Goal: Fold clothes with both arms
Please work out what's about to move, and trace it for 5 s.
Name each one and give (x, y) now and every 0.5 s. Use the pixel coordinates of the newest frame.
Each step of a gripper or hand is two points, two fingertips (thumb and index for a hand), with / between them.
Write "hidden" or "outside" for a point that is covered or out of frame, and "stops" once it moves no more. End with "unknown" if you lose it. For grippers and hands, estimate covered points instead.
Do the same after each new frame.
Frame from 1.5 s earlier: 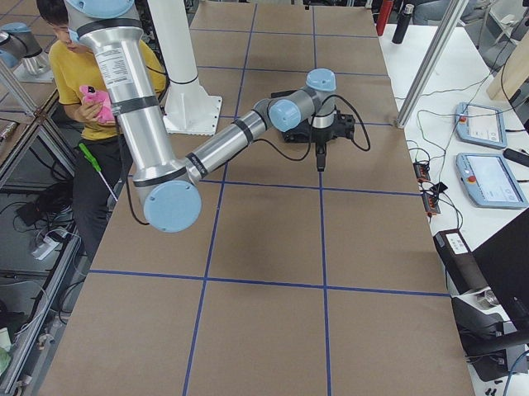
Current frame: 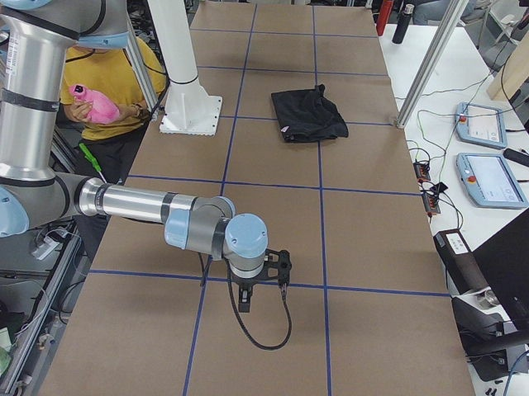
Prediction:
human hand on the left: (82, 101)/(92, 104) (85, 100)/(95, 102) (89, 99)/(99, 101) (90, 102)/(101, 104) (89, 106)/(102, 108) (90, 107)/(101, 109) (90, 109)/(101, 110) (89, 106)/(99, 107) (86, 102)/(96, 103) (84, 97)/(93, 98) (83, 96)/(90, 94)
robot's right gripper: (243, 276)/(240, 307) (238, 280)/(233, 312) (233, 286)/(226, 319) (231, 288)/(224, 320) (241, 277)/(236, 309) (257, 250)/(253, 280) (258, 248)/(254, 277) stops

